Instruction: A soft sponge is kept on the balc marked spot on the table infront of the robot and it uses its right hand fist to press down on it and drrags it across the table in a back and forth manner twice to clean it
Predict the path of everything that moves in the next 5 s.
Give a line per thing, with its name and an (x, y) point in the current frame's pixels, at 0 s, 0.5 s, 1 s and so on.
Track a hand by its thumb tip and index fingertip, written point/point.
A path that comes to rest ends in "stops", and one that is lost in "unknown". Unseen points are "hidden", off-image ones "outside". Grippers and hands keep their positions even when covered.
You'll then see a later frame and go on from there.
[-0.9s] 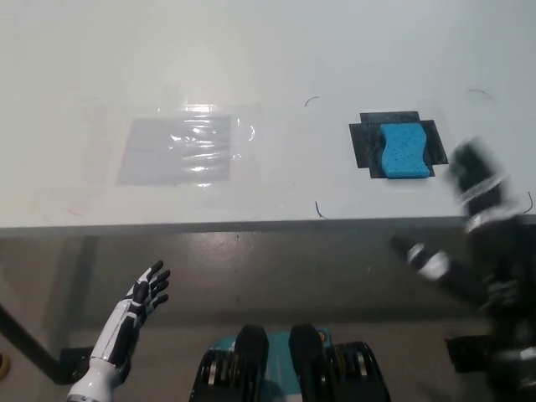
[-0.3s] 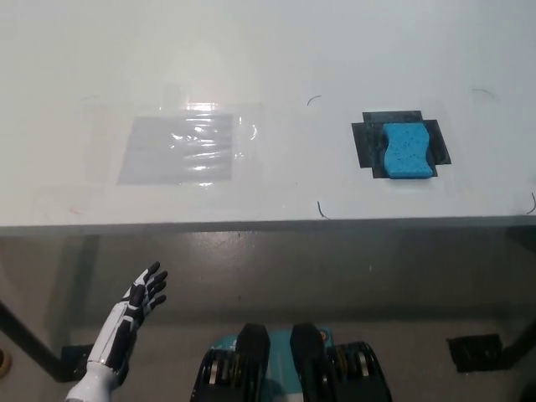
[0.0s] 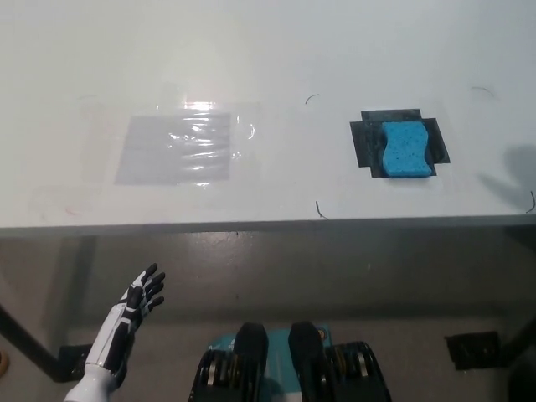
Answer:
blue sponge: (406, 150) (406, 150) (406, 150) (407, 152) (403, 153) (300, 171) (280, 176) (394, 159) (518, 163) (534, 169) (466, 161)
left hand: (137, 287)/(156, 265) (137, 290)/(155, 267) (131, 299)/(152, 276) (133, 298)/(153, 275) (134, 293)/(153, 270) (135, 292)/(154, 268) (135, 290)/(155, 265) (135, 289)/(154, 265) (133, 290)/(152, 265) (132, 284)/(152, 260) (132, 296)/(152, 273)
right hand: outside (415, 0)/(465, 0) (372, 75)/(420, 70) (371, 111)/(416, 109) (375, 126)/(410, 111) (256, 145)/(299, 130) (232, 155)/(276, 136) (361, 139)/(397, 120) (479, 134)/(528, 126) (517, 136)/(534, 131) (443, 137)/(477, 124)

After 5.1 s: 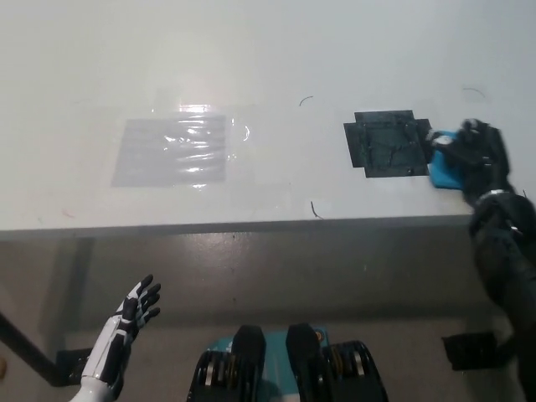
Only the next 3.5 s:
blue sponge: (451, 159) (410, 159) (403, 160) stops
left hand: (131, 299)/(152, 276) (137, 303)/(156, 280) (135, 309)/(154, 286) (135, 308)/(154, 285) (135, 309)/(154, 286) (136, 309)/(155, 286) (139, 281)/(158, 258) (120, 267)/(141, 243)
right hand: (429, 137)/(466, 123) (386, 137)/(415, 122) (379, 138)/(409, 123) (367, 132)/(410, 90) (385, 87)/(443, 11) (436, 143)/(491, 42) (404, 336)/(476, 234) (380, 309)/(433, 228)

